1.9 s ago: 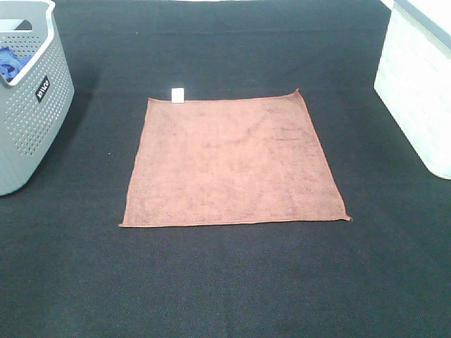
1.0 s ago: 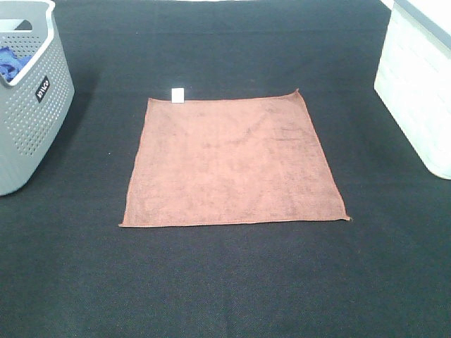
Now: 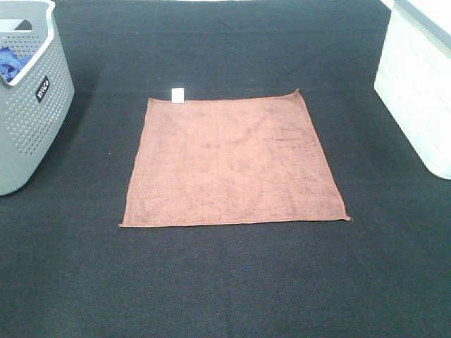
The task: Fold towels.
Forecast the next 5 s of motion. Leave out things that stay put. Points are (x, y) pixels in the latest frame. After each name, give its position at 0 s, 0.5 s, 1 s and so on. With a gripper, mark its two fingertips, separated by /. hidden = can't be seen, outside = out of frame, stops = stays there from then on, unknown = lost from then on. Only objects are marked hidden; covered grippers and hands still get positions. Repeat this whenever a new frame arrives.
left gripper: outside outside outside outside outside outside outside outside (82, 178)/(86, 194) (111, 186)/(98, 201) (141, 193)/(109, 208)
right gripper: outside outside outside outside outside outside outside outside (381, 167)/(441, 184) (351, 176)/(404, 192) (322, 186)/(367, 200)

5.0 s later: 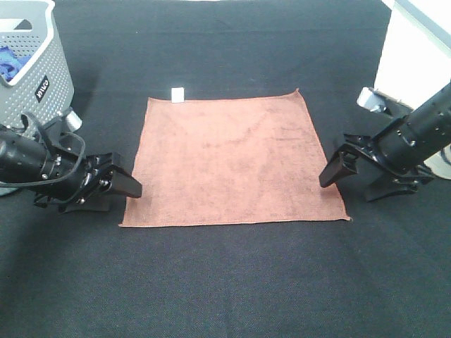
orange towel: (231, 163) (233, 163) (234, 162) (232, 167) (227, 192) (226, 175) (226, 152) stops
left gripper: (141, 193)/(109, 208) (151, 198)/(131, 209) (161, 204)/(152, 210) (152, 217)/(149, 221) (125, 253)/(121, 256) (127, 195)/(124, 199) (139, 134)/(136, 139) (155, 123)/(140, 127) (160, 134)/(128, 140) (159, 143)/(123, 149) (157, 152)/(147, 156)
right gripper: (322, 186)/(367, 200) (316, 189)/(345, 199) (310, 191)/(323, 198) (314, 196)/(318, 200) (327, 228)/(332, 231) (319, 179)/(322, 183) (306, 128)/(310, 132) (295, 120)/(310, 127) (292, 133)/(328, 142) (295, 142)/(345, 151) (295, 142)/(345, 151)

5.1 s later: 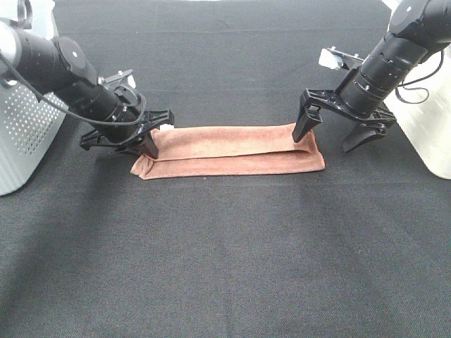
orange towel: (227, 151) (211, 148) (188, 142) (219, 147) (226, 150) stops
left gripper: (157, 155)/(153, 158) (133, 135)/(129, 138) (123, 99)/(119, 101) (207, 109)/(200, 113) (255, 116)/(236, 125) (252, 92)/(222, 103) (223, 78)/(193, 88) (193, 64)/(164, 74) (175, 55)/(147, 66) outside outside
right gripper: (295, 142)/(345, 151) (295, 143)/(345, 153) (295, 143)/(345, 153) (295, 143)/(345, 153) (292, 138)/(341, 148) (279, 120)/(331, 129) (268, 119)/(314, 132) (257, 118)/(298, 134) (250, 117)/(288, 135) outside outside

